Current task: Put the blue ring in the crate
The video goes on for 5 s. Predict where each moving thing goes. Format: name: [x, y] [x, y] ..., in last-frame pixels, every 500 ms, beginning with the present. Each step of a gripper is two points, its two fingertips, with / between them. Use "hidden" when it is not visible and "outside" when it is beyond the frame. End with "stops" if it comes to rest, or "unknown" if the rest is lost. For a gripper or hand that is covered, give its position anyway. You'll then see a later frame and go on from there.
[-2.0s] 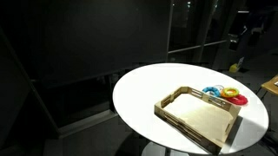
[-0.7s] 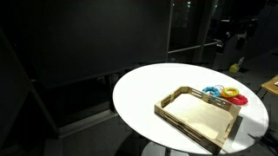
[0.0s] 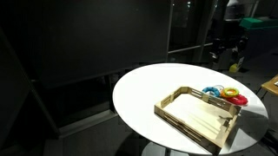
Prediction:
blue ring: [211, 92] [211, 92] [211, 92] [211, 92] [211, 92] [211, 92] [211, 92] [210, 92] [210, 92] [208, 88] [205, 81]
gripper: [233, 61]/[216, 63] [231, 68]/[216, 71] [231, 69]/[216, 72] [231, 76]/[214, 79] [231, 81]/[215, 85] [229, 87]/[213, 90] [226, 88]/[211, 92] [222, 90]/[211, 93] [218, 91]/[213, 92] [217, 86]/[211, 87] [214, 80]/[208, 81]

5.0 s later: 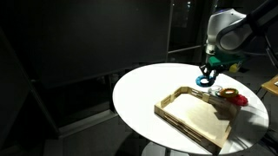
blue ring: [205, 81] [200, 84] [197, 89] [196, 95] [195, 101] [194, 106] stops
gripper: [214, 80]/[208, 81] [209, 82]/[204, 83] [206, 89]/[200, 89] [205, 95]/[199, 96] [203, 102]/[198, 103] [204, 105]/[198, 106] [208, 101]/[194, 103] [211, 93]/[196, 96] [221, 81]/[207, 85] [233, 68]/[220, 73] [239, 56]/[225, 59]

